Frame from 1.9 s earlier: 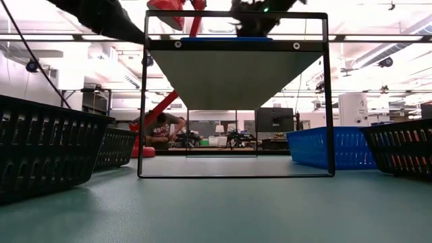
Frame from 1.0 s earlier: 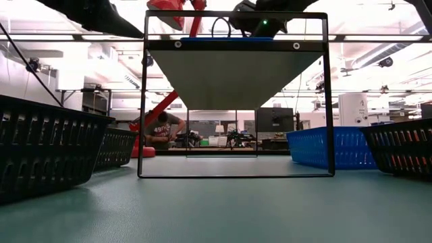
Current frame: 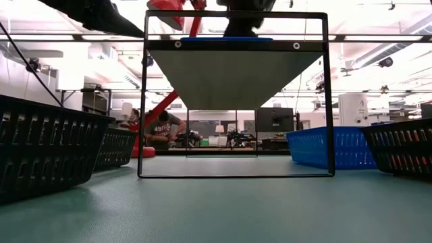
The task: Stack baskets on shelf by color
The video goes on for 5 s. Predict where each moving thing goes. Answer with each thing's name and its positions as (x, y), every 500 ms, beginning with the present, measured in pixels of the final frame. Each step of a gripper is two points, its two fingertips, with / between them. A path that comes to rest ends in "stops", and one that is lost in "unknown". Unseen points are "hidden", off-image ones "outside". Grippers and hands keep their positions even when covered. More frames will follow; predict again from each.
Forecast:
black plastic basket: (89, 148) (89, 148) (89, 148) (89, 148) (89, 148) (89, 148) (89, 148) (89, 148) (89, 148) (84, 148) (76, 115)
black plastic basket: (42, 148) (42, 148) (42, 148) (42, 148) (42, 148) (42, 148) (42, 148) (42, 148) (42, 148) (26, 147) (15, 146)
robot's left gripper: (139, 34)/(139, 33) (139, 34)/(139, 34) (139, 34)/(139, 34) (139, 34)/(139, 34) (139, 34)/(139, 34) (140, 35)/(139, 35) (111, 77)/(117, 73) (57, 108)/(64, 105) (45, 127)/(57, 127) (46, 130)/(48, 130) (57, 114)/(57, 114)
robot's right gripper: (215, 47)/(215, 47) (219, 61)/(219, 61) (216, 63)/(216, 63) (214, 63)/(214, 63) (211, 60)/(211, 60) (210, 30)/(210, 30) (246, 13)/(245, 13) (273, 12)/(273, 12) outside (282, 7)/(281, 7) (282, 8)/(282, 8)

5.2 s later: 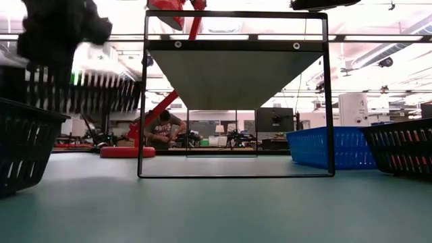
black plastic basket: (73, 93) hidden hidden hidden (177, 16) (178, 21) (180, 26) (181, 28) (189, 28) (224, 27) (234, 27)
robot's left gripper: (67, 80)/(67, 80) outside outside (174, 5)/(174, 5) (177, 24)/(177, 24) (182, 38)/(182, 36) (169, 19)/(167, 12) (104, 28)/(104, 28) (133, 46)/(133, 46) (165, 31)/(165, 31) (165, 28)/(165, 28)

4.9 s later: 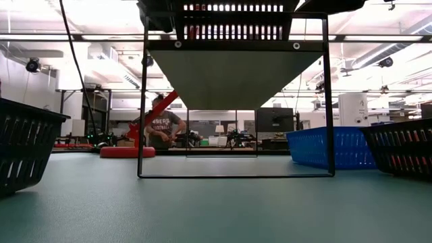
blue plastic basket: (331, 144) (331, 144) (331, 144) (331, 144) (331, 144) (331, 144) (331, 144) (331, 144) (328, 112) (317, 61) (278, 32)
robot's left gripper: (166, 31)/(166, 30) (171, 7)/(171, 7) outside outside outside outside outside outside outside (129, 1)/(128, 1) (130, 4)/(130, 3)
robot's right gripper: (285, 15)/(285, 15) (285, 15)/(285, 15) (285, 42)/(285, 42) (308, 83)/(308, 83) (319, 97)/(319, 97) (326, 113)/(326, 114) (328, 127)/(326, 127) (325, 137)/(324, 137) (315, 105)/(315, 105) (293, 48)/(293, 48) (268, 13)/(268, 13)

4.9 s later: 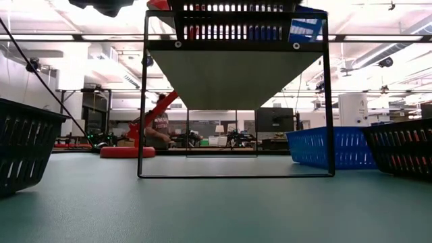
blue plastic basket: (286, 32) (247, 28) (238, 28) (232, 30) (229, 38) (228, 49) (228, 54) stops
robot's left gripper: (130, 3)/(130, 3) (130, 6)/(130, 6) (131, 7)/(130, 7) (131, 7)/(131, 7) (131, 7)/(130, 7) (130, 9)/(130, 9) (131, 8)/(131, 8) (138, 14)/(138, 14) (148, 13)/(148, 13) (12, 73)/(12, 73) outside
robot's right gripper: (275, 20)/(275, 20) (242, 7)/(242, 7) (232, 11)/(232, 11) (227, 24)/(227, 24) (224, 31)/(225, 32) (226, 25)/(226, 27) (249, 20)/(249, 20) (251, 21)/(251, 21) outside outside (259, 1)/(259, 1)

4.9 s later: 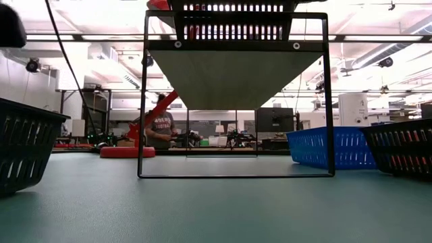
black plastic basket: (15, 146) (15, 146) (15, 146) (16, 148) (27, 148) (39, 149) (49, 149) stops
robot's left gripper: outside outside outside outside outside (4, 123)/(1, 124) (53, 86)/(41, 86) (114, 16)/(111, 16) (102, 37)/(100, 38) (99, 42)/(97, 42) (100, 34)/(97, 33)
robot's right gripper: (259, 2)/(259, 2) (259, 2)/(259, 2) (259, 2)/(259, 2) (259, 3)/(259, 3) (258, 2)/(258, 2) outside outside outside outside outside outside

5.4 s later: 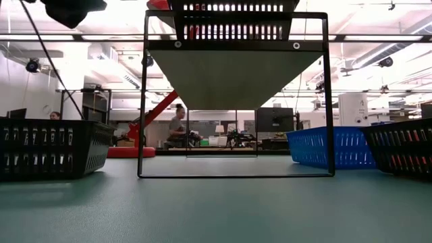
black plastic basket: (49, 149) (49, 149) (49, 149) (49, 149) (50, 149) (51, 121) (57, 60) hidden hidden (228, 0) (232, 0)
robot's left gripper: (105, 5)/outside (38, 63)/(26, 57) outside (30, 111)/outside (31, 125)/(8, 126) (14, 117)/(14, 117) (38, 26)/(38, 26) outside outside outside outside
robot's right gripper: outside outside outside outside outside outside outside outside outside outside/(286, 0) outside

